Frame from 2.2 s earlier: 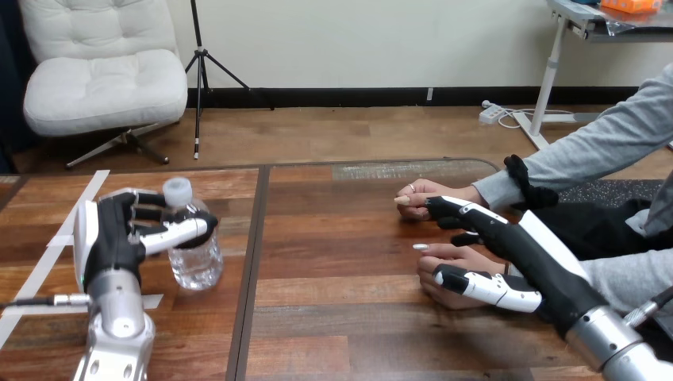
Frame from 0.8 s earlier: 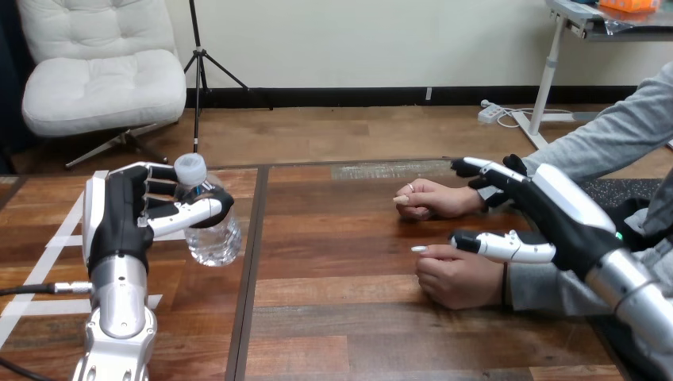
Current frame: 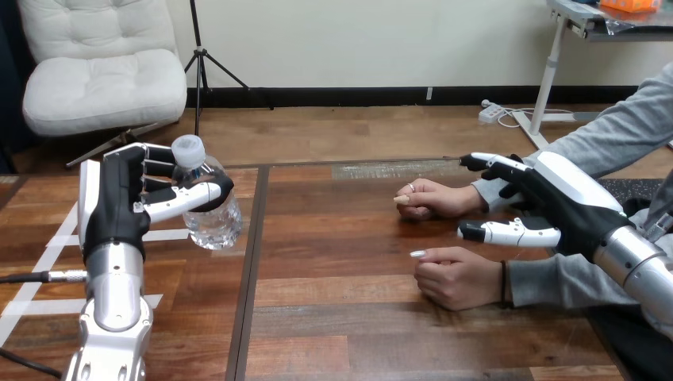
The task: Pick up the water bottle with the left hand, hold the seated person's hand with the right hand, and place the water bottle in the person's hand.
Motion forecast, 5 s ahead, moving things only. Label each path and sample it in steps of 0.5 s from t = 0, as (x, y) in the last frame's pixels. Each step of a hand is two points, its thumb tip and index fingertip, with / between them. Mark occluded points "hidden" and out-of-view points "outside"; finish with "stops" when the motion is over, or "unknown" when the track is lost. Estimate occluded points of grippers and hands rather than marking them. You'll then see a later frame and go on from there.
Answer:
clear water bottle with black band: (206, 197) (203, 193) (201, 189) (200, 189) (199, 190) (199, 194) (201, 197) (201, 198) (198, 192) (196, 186) (193, 184)
left robot hand: (229, 185)/(190, 158) (227, 182)/(187, 155) (224, 178)/(184, 152) (222, 176)/(184, 151) (221, 177)/(182, 152) (221, 180)/(182, 156) (222, 183)/(183, 160) (222, 185)/(183, 162) (219, 180)/(179, 155) (216, 174)/(176, 148) (214, 172)/(173, 146)
right robot hand: (459, 229)/(461, 160) (457, 241)/(458, 175) (456, 253)/(456, 189) (458, 256)/(456, 194) (466, 256)/(461, 198) (474, 260)/(469, 203) (480, 284)/(474, 215) (497, 306)/(480, 224) (502, 310)/(479, 226) (506, 314)/(478, 229) (509, 318)/(481, 233)

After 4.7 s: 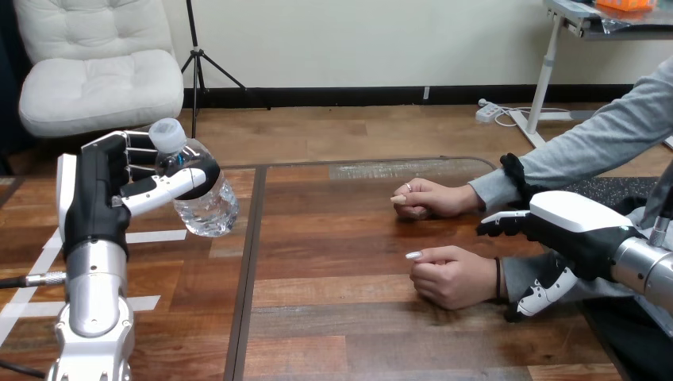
right robot hand: (508, 316)/(477, 229) (510, 319)/(483, 235) (517, 325)/(494, 247) (521, 327)/(499, 251) (525, 328)/(504, 254) (526, 328)/(506, 256) (522, 324)/(503, 257) (519, 321)/(504, 255) (516, 317)/(504, 254) (514, 315)/(505, 253) (513, 310)/(506, 249)
person's left hand (thin hair tie on wrist): (407, 256)/(422, 273) (407, 256)/(422, 273) (408, 256)/(422, 273) (408, 256)/(423, 273) (409, 257)/(423, 273) (408, 257)/(423, 274) (406, 257)/(421, 274) (402, 258)/(418, 275) (397, 259)/(415, 276) stops

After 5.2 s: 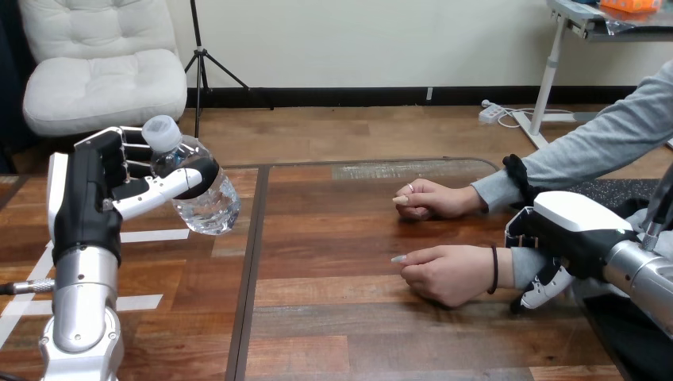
right robot hand: (512, 307)/(507, 247) (513, 307)/(509, 245) (513, 305)/(511, 242) (511, 301)/(511, 239) (510, 296)/(510, 236) (510, 294)/(510, 236) (509, 292)/(511, 235) stops
person's left hand (thin hair tie on wrist): (392, 260)/(411, 274) (395, 255)/(413, 270) (397, 247)/(414, 263) (399, 236)/(415, 254) (401, 234)/(416, 253) (402, 243)/(417, 259) (402, 237)/(417, 255) (402, 232)/(417, 250) (402, 227)/(416, 245) (404, 222)/(417, 240) (407, 219)/(419, 237)

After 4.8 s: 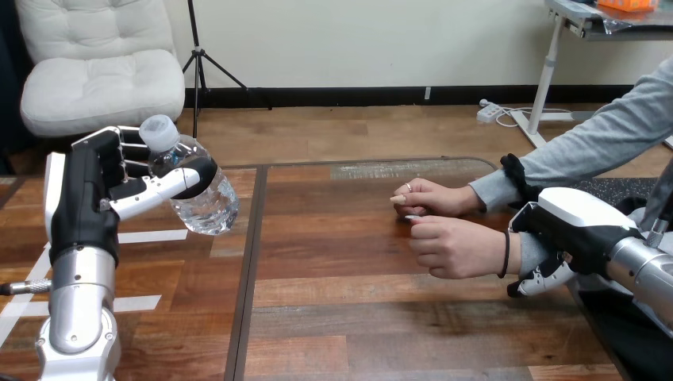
clear water bottle with black band: (191, 179) (193, 180) (214, 185) (235, 189) (253, 195) (266, 198) (278, 201) (286, 204) (298, 205) (311, 206) (322, 208)
left robot hand: (212, 169)/(167, 141) (214, 170)/(169, 141) (234, 175)/(191, 144) (254, 180)/(212, 148) (272, 186)/(231, 151) (285, 191)/(246, 154) (297, 193)/(259, 157) (305, 196)/(267, 160) (317, 197)/(278, 161) (332, 199)/(294, 161) (343, 203)/(306, 162)
right robot hand: (509, 290)/(511, 234) (508, 286)/(513, 229) (502, 276)/(509, 218) (496, 266)/(504, 206) (490, 260)/(498, 201) (485, 259)/(493, 200) (482, 261)/(490, 201) (479, 261)/(487, 201) (474, 262)/(482, 203) (467, 263)/(476, 204) (460, 264)/(468, 205)
person's left hand (thin hair tie on wrist): (406, 218)/(419, 236) (408, 220)/(421, 239) (405, 208)/(414, 227) (401, 197)/(408, 216) (391, 191)/(390, 218) (379, 189)/(370, 227) (373, 193)/(363, 234) (370, 196)/(360, 237) (366, 198)/(355, 240) (360, 200)/(350, 242) (357, 199)/(348, 242)

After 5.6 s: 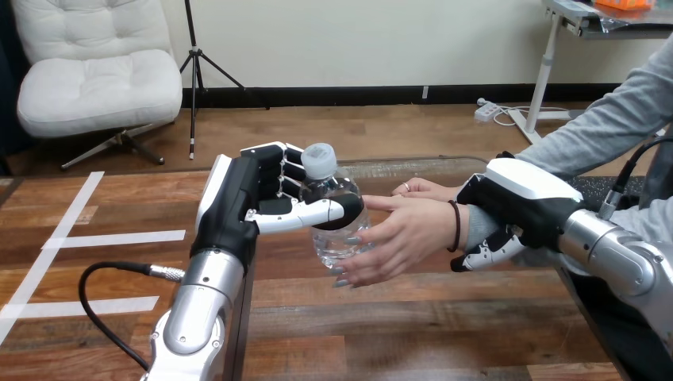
clear water bottle with black band: (334, 209) (338, 210) (341, 211) (345, 213) (349, 212) (353, 210) (356, 210) (358, 211) (359, 210) (360, 208) (362, 201)
left robot hand: (356, 207)/(321, 163) (360, 208)/(324, 164) (364, 209)/(327, 165) (369, 211)/(332, 166) (373, 211)/(338, 165) (378, 209)/(342, 163) (381, 209)/(345, 162) (383, 209)/(347, 163) (384, 208)/(348, 162) (384, 207)/(349, 162) (389, 208)/(354, 161)
person's left hand (thin hair tie on wrist): (353, 199)/(346, 241) (355, 207)/(343, 247) (356, 215)/(339, 254) (357, 216)/(336, 253) (358, 216)/(337, 252) (360, 214)/(339, 249) (362, 214)/(340, 249) (363, 213)/(342, 249) (364, 212)/(344, 249) (365, 212)/(345, 247) (365, 208)/(343, 240)

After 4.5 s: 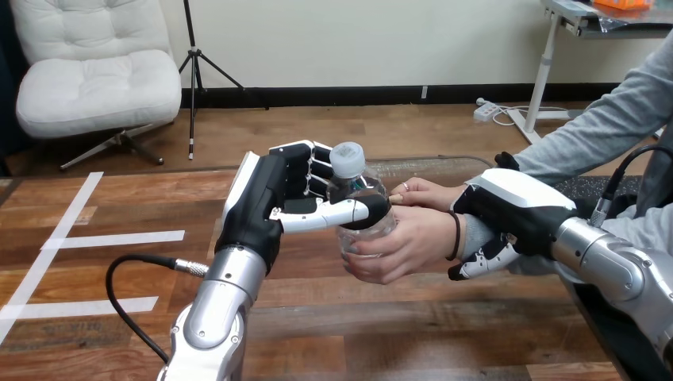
clear water bottle with black band: (360, 208) (362, 201) (363, 197) (363, 196) (363, 195) (364, 195) (363, 196) (361, 200) (360, 204) (358, 211) (360, 212)
left robot hand: (384, 207)/(349, 162) (389, 208)/(354, 161) (392, 208)/(356, 161) (379, 193)/(348, 147) (337, 170)/(317, 136) (289, 147)/(280, 128) (251, 132)/(249, 122) (225, 131)/(228, 121) (200, 130)/(206, 119) (195, 127)/(203, 116) (196, 126)/(205, 115)
right robot hand: (450, 274)/(454, 214) (451, 274)/(455, 214) (451, 274)/(455, 214) (451, 274)/(455, 214) (451, 273)/(456, 213) (452, 273)/(456, 213) (452, 273)/(456, 213) (451, 275)/(455, 213) (450, 277)/(454, 214) (432, 266)/(437, 212) (419, 252)/(425, 204)

